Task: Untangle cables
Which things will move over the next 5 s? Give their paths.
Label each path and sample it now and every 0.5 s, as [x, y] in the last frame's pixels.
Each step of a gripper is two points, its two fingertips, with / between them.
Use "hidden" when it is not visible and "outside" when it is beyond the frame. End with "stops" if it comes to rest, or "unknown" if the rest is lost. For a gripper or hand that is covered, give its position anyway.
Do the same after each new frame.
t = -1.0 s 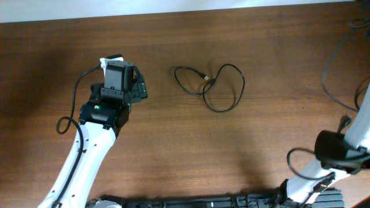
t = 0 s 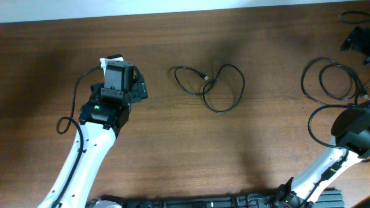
short black USB cable: [212, 87] [212, 87] [212, 87] [224, 64] [250, 33] [326, 23] [336, 42] [336, 46] stops
robot's right gripper: [343, 49]/outside [262, 44]/[287, 45] [234, 75]/[250, 73] [235, 76]/[235, 76] [266, 7]/[266, 8] outside outside [322, 22]/[341, 40] [233, 13]/[261, 15] [218, 17]/[246, 17] [218, 17]/[246, 17]

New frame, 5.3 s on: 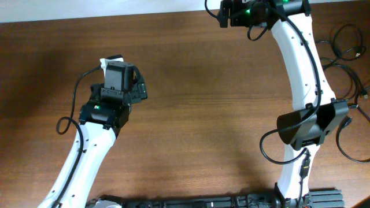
robot's left gripper: [106, 89]/[136, 83] [108, 108]/[137, 103] [87, 121]/[117, 113] [88, 126]/[119, 120] stops
robot's right gripper: [218, 17]/[246, 17] [218, 17]/[246, 17] [218, 17]/[246, 17] [218, 17]/[246, 17] [218, 17]/[246, 17] [219, 17]/[247, 17] [223, 28]/[251, 27] [240, 47]/[270, 43] [252, 97]/[281, 92] [258, 114]/[287, 113] [266, 112]/[297, 111]

